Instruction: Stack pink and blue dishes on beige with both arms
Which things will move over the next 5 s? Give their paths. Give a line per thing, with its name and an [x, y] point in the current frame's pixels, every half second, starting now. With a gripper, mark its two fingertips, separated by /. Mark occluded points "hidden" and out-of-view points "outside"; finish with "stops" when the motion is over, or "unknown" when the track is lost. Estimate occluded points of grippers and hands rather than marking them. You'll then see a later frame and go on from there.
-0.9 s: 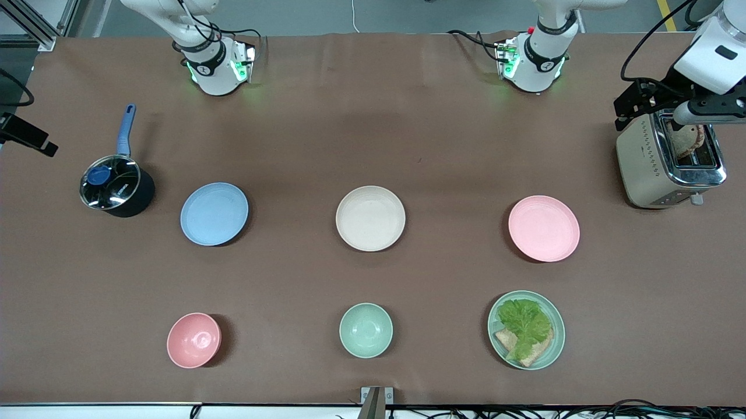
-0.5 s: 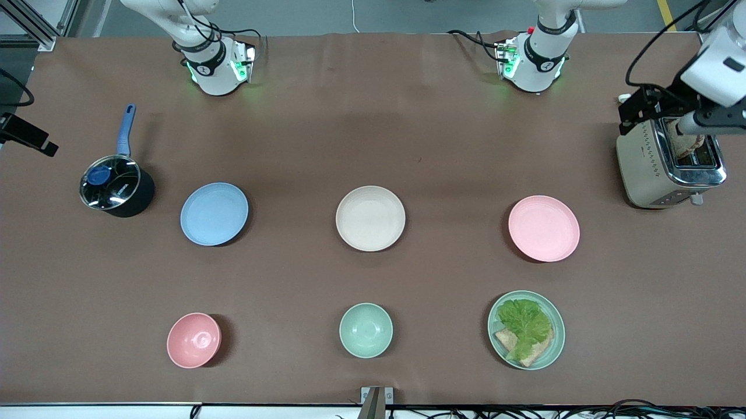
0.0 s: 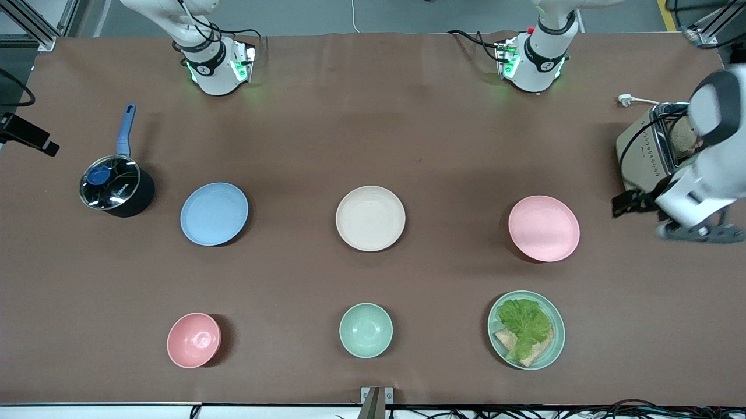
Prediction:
pink plate: [544, 228] [544, 228] [540, 229] [536, 229] [497, 225] [429, 218] [392, 217] [377, 219] stops
blue plate: [214, 214] [214, 214] [214, 214] [214, 214] [215, 214] [214, 214] [178, 212] [196, 216] [251, 229] [323, 224] [361, 216]
robot's left gripper: [615, 214]/[657, 217] [584, 228]/[618, 234] [564, 231]/[586, 236] [569, 234]/[574, 235] [542, 238]/[544, 239] [459, 219]/[460, 219] [417, 213]/[418, 213] [410, 218]/[411, 218] [400, 220]/[415, 220] [479, 245]/[516, 241] [598, 200]/[648, 200]
robot's right gripper: [10, 140]/[55, 151] [71, 190]/[108, 192] [130, 220]/[159, 216] [163, 228]/[185, 219] [180, 222]/[196, 215] [190, 218]/[192, 218] [156, 217]/[157, 216] [155, 215]/[156, 215] [215, 224]/[216, 224] [293, 218]/[295, 218] [334, 207]/[336, 207]

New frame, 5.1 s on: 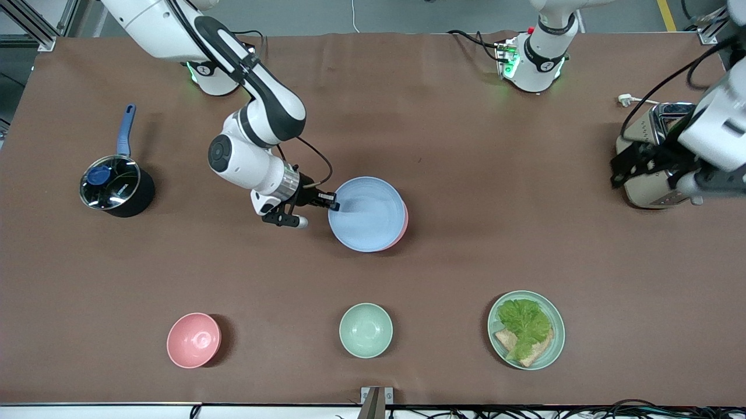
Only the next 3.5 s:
robot's left gripper: [615, 184]/[667, 184] [625, 157]/[678, 156] [636, 147]/[690, 147] stops
robot's right gripper: [336, 207]/[337, 207] [340, 207]/[342, 207] [339, 205]/[347, 206] [309, 217]/[333, 219] [206, 220]/[238, 224] [82, 190]/[120, 202] [21, 151]/[64, 161] [19, 149]/[62, 159]

